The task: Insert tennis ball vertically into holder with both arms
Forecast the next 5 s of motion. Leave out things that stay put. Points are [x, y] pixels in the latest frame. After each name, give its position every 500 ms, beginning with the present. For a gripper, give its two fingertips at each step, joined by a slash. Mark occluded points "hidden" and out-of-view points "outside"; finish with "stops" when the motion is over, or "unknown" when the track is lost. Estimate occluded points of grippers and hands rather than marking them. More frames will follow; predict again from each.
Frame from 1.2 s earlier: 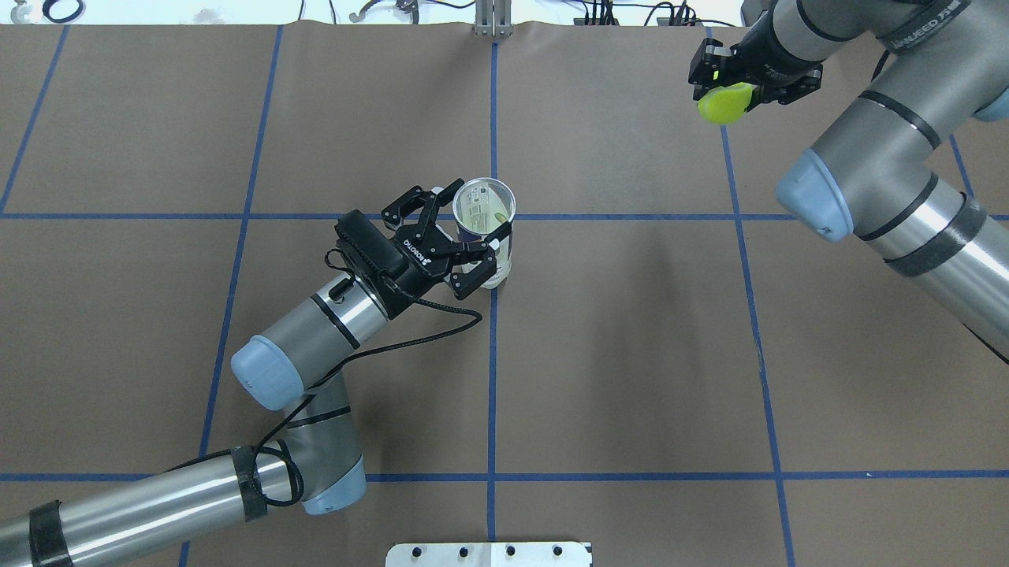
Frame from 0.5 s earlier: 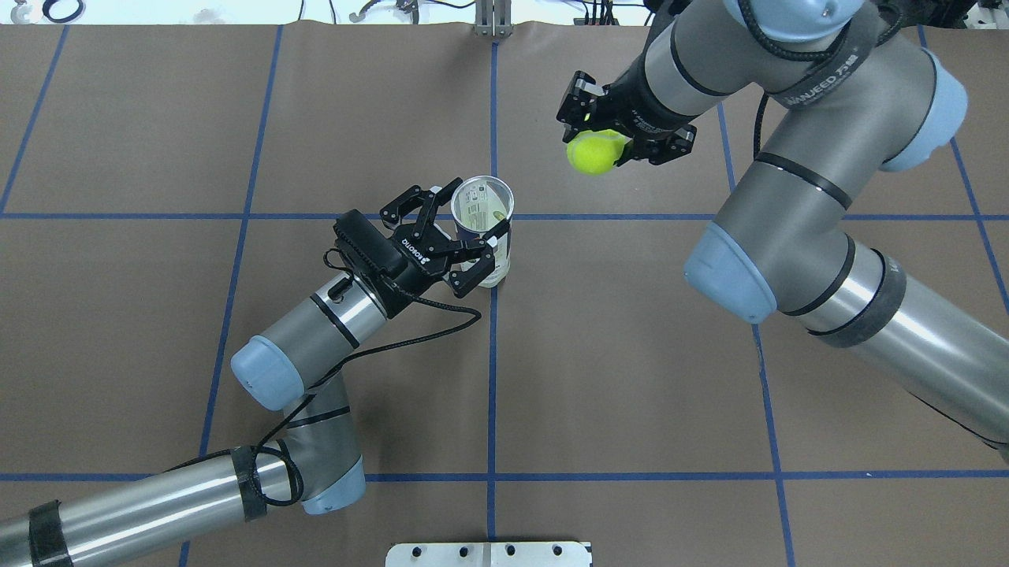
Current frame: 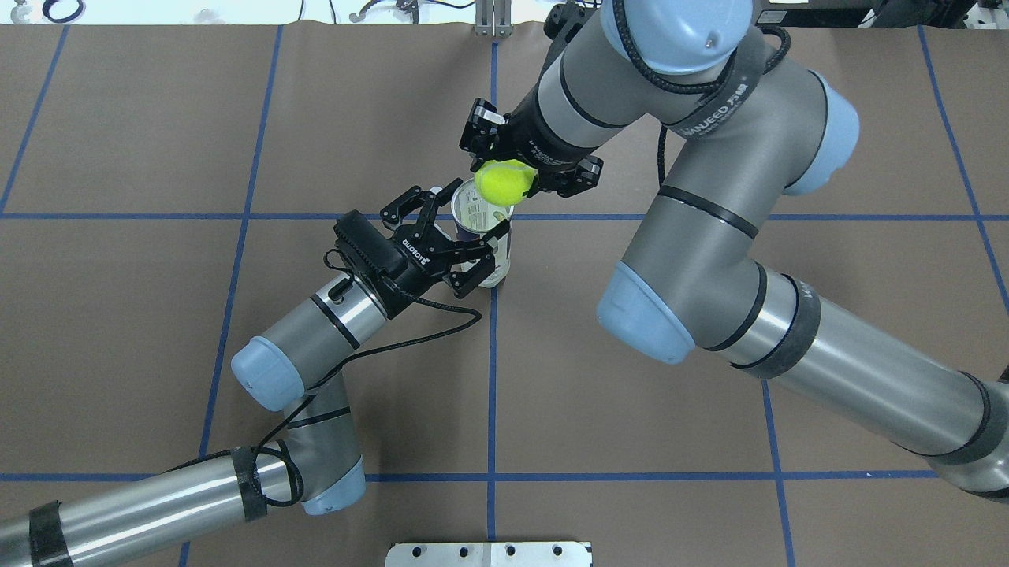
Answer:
yellow tennis ball: [503, 181] [496, 194] [488, 207] [481, 220] [482, 228] stops
robot's left gripper: [464, 185]/[506, 222] [464, 185]/[506, 223] [464, 185]/[506, 223] [463, 185]/[506, 223] [460, 178]/[506, 218] [417, 164]/[466, 207] [316, 160]/[369, 197] [218, 86]/[280, 108] [133, 56]/[195, 74] [57, 96]/[122, 114] outside/[30, 132]
robot's right gripper: [482, 167]/[530, 189] [456, 177]/[504, 198] [456, 185]/[503, 205] [449, 180]/[515, 207] [451, 180]/[518, 208] [485, 174]/[550, 201] [555, 160]/[619, 180] [631, 147]/[694, 159] [699, 146]/[762, 152] [821, 153]/[883, 150] [951, 178]/outside

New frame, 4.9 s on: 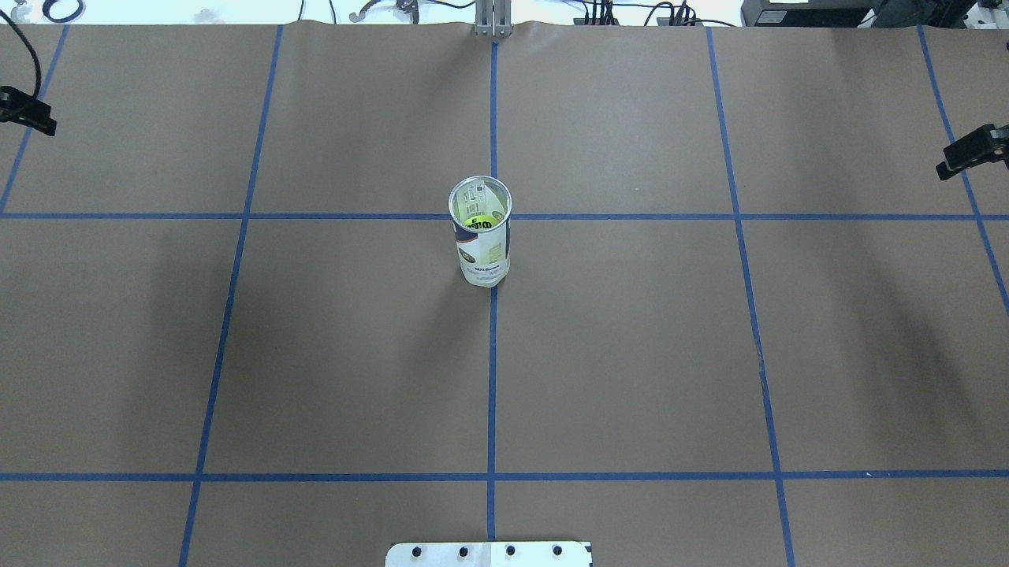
robot's left gripper: outside/[47, 130] outside outside outside outside outside outside outside outside stops
robot's right gripper: [938, 176]/[998, 167] [993, 184]/outside [1007, 182]/outside outside outside outside outside outside [1007, 184]/outside [1007, 177]/outside outside

